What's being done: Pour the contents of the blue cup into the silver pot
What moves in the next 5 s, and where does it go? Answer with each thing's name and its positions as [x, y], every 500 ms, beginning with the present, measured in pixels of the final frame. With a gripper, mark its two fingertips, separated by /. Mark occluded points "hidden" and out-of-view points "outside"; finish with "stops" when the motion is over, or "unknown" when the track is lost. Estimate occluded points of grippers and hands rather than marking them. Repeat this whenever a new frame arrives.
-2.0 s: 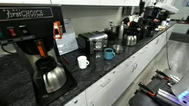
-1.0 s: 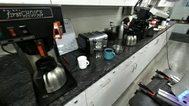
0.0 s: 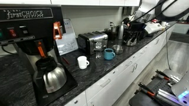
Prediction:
gripper: [131, 41]/[124, 44] [129, 41]/[122, 44] [128, 42]/[121, 45] [124, 48]/[117, 52] [121, 50]/[114, 54] [117, 51]/[110, 54] [117, 54]/[110, 57] [117, 54]/[110, 57] [115, 55]/[111, 57] [114, 56]/[113, 57] [113, 56]/[112, 56]

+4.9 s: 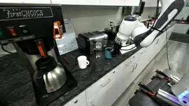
blue cup: [109, 53] [108, 52] [107, 51] [108, 49] [112, 47] [111, 48] [111, 48] [111, 48] [111, 46] stops
gripper: [114, 56]/[112, 57] [112, 55]/[111, 55] [111, 53]/[110, 54] [112, 50]/[111, 50] [117, 48]/[115, 48] [116, 49]/[114, 49] [116, 49]/[114, 49] [116, 50]/[115, 50] [115, 47]/[113, 47] stops

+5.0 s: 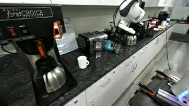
blue cup: [110, 46] [111, 45] [112, 45] [111, 44] [111, 44] [112, 44] [112, 43] [112, 42] [113, 42] stops
gripper: [113, 47]/[112, 46] [114, 46]/[113, 46] [113, 45]/[112, 44] [113, 44]/[111, 43] [113, 44]/[111, 43] [113, 44]/[112, 43] [113, 42]/[112, 41] [113, 40]/[112, 38] [113, 39]/[113, 38] [114, 38]/[113, 37] [115, 39]/[115, 38]

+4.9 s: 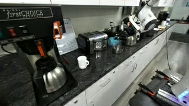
gripper: [115, 39]/[114, 38] [115, 38]/[115, 37] [115, 36]/[115, 35] [116, 36]/[115, 35] [116, 36]/[115, 35] [116, 36]/[115, 35] [116, 35]/[116, 34] [116, 35]/[116, 34] [116, 36]/[116, 35] [115, 40]/[115, 39] [115, 43]/[114, 42]

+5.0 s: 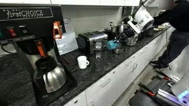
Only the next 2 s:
blue cup: [113, 45] [111, 49] [110, 55] [110, 54] [110, 54]
gripper: [115, 43]/[114, 42] [114, 49]/[113, 48] [114, 57]/[113, 56] [114, 58]/[112, 58] [116, 55]/[114, 56]

